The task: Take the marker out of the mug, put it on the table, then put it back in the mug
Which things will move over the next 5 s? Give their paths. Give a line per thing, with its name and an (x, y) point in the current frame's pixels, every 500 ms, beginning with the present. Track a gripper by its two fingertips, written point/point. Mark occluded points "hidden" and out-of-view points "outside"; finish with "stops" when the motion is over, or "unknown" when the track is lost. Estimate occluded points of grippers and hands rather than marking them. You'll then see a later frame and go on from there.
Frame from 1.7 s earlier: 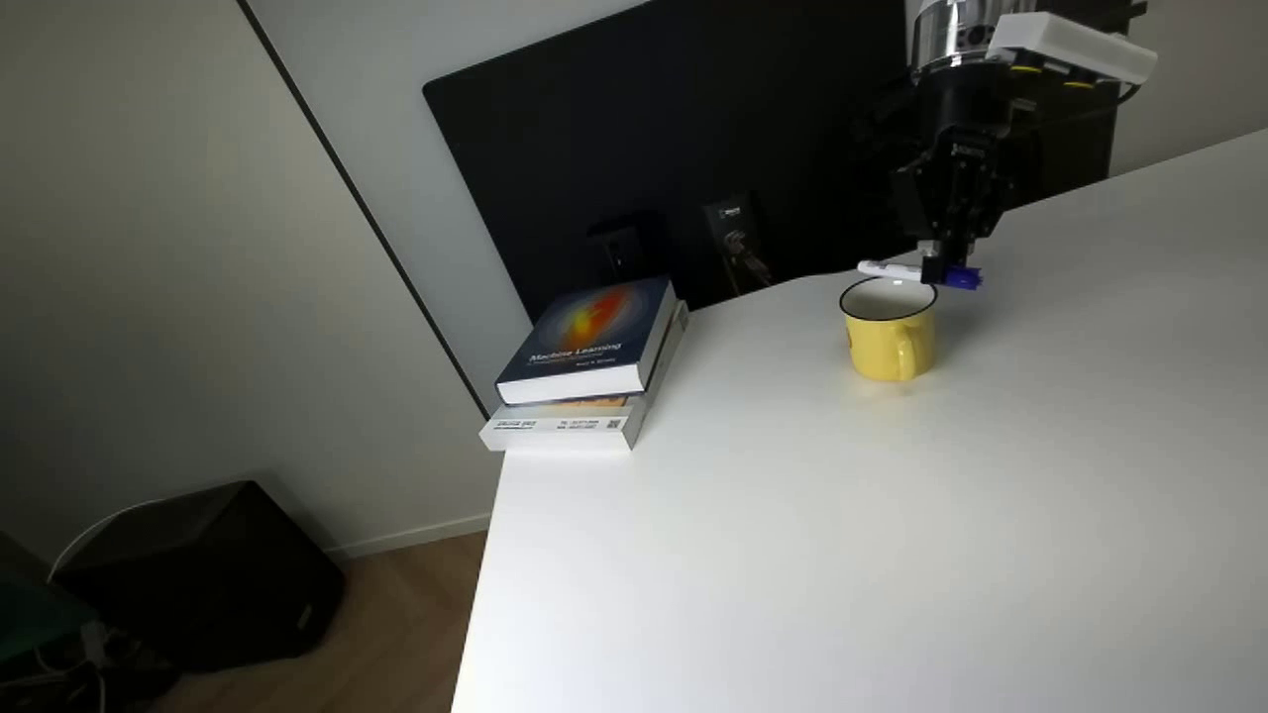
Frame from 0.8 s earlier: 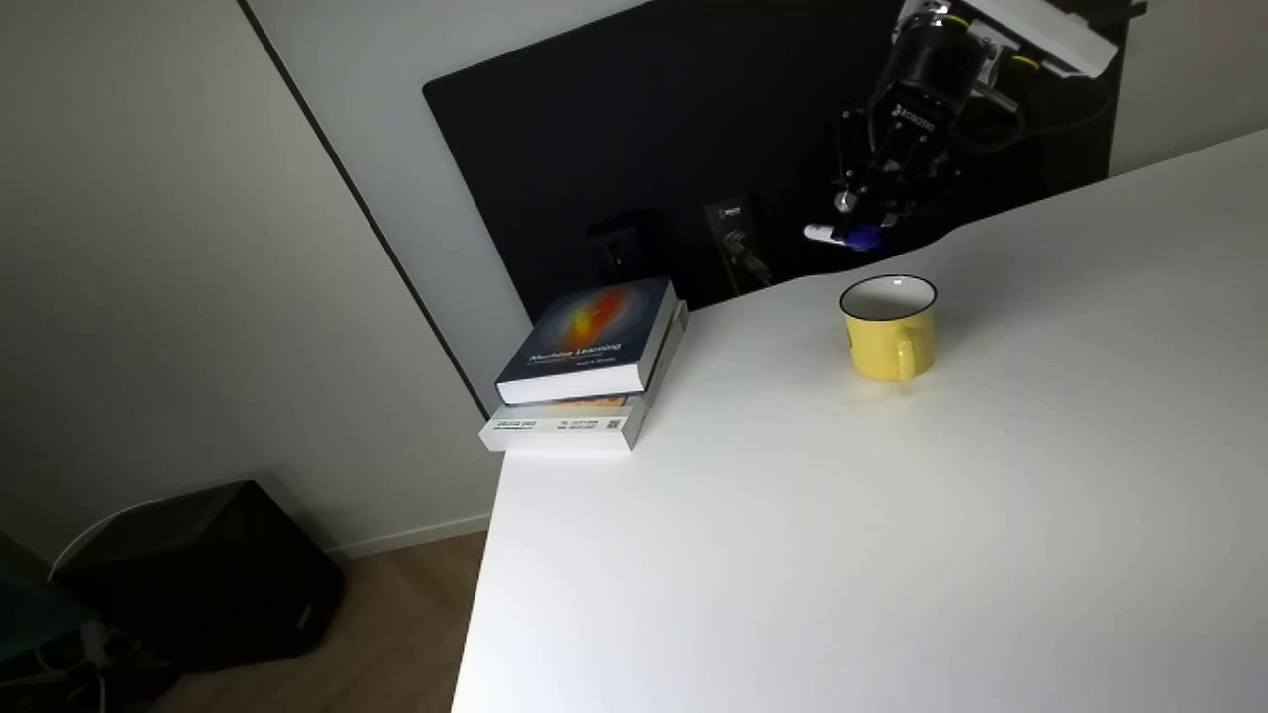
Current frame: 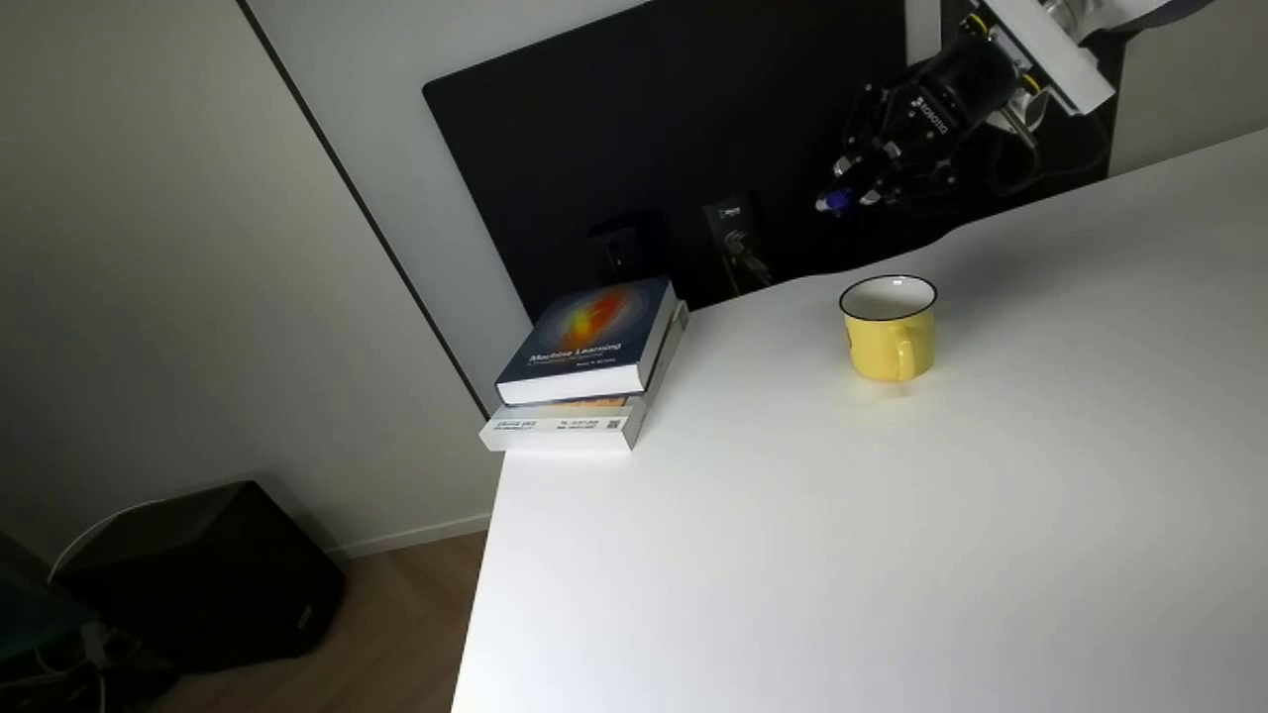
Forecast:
white marker with blue cap: (834, 202) (821, 209) (814, 224) (806, 254) (802, 267) (859, 251) (916, 234) (933, 230) (944, 228) stops
gripper: (836, 217)/(824, 205) (820, 224)/(810, 211) (814, 239)/(805, 226) (806, 270)/(797, 256) (800, 283)/(790, 269) (840, 259)/(830, 243) (916, 254)/(906, 236) (948, 247)/(938, 228) stops

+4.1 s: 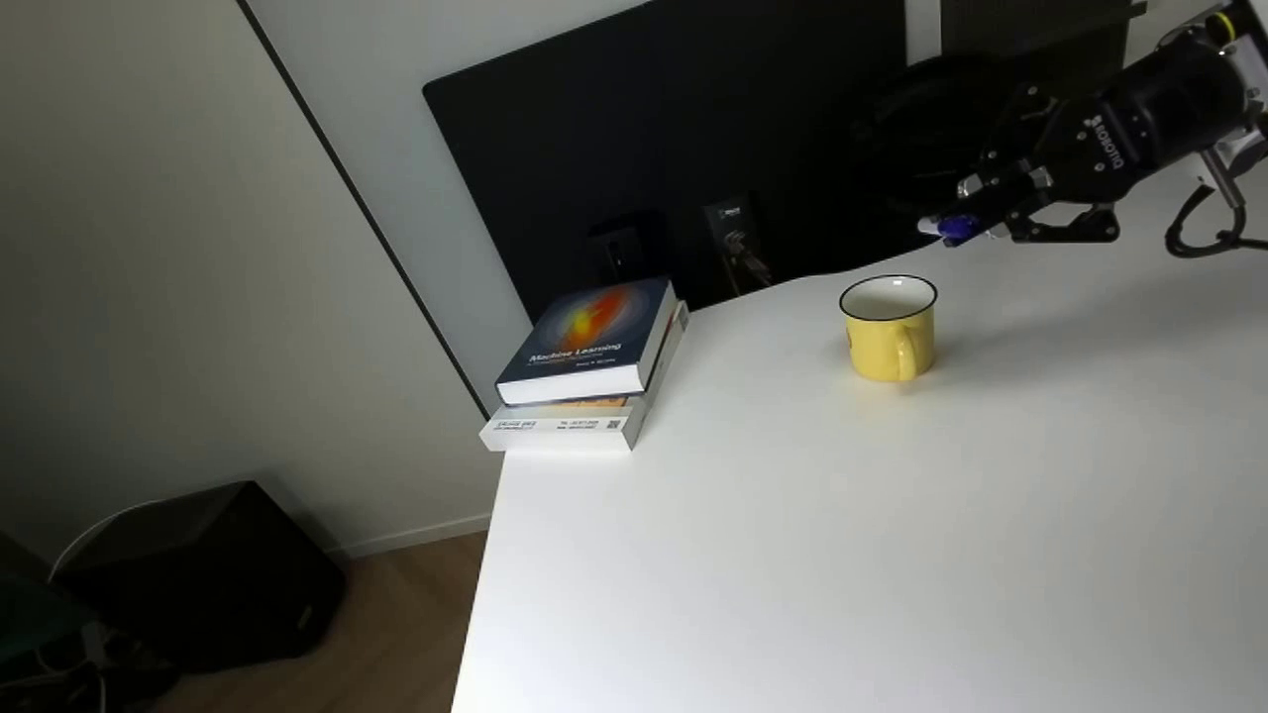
white marker with blue cap: (947, 228) (946, 229) (945, 230) (935, 253) (911, 270) (889, 285) (885, 294) (882, 303) (878, 316) stops
gripper: (949, 247)/(938, 229) (953, 239)/(943, 221) (946, 248)/(936, 231) (937, 268)/(927, 252) (902, 291)/(892, 276) (890, 299)/(880, 284) (885, 306)/(876, 291) (885, 309)/(874, 293) (905, 324)/(866, 270) (929, 354)/(862, 292) (926, 344)/(842, 314)

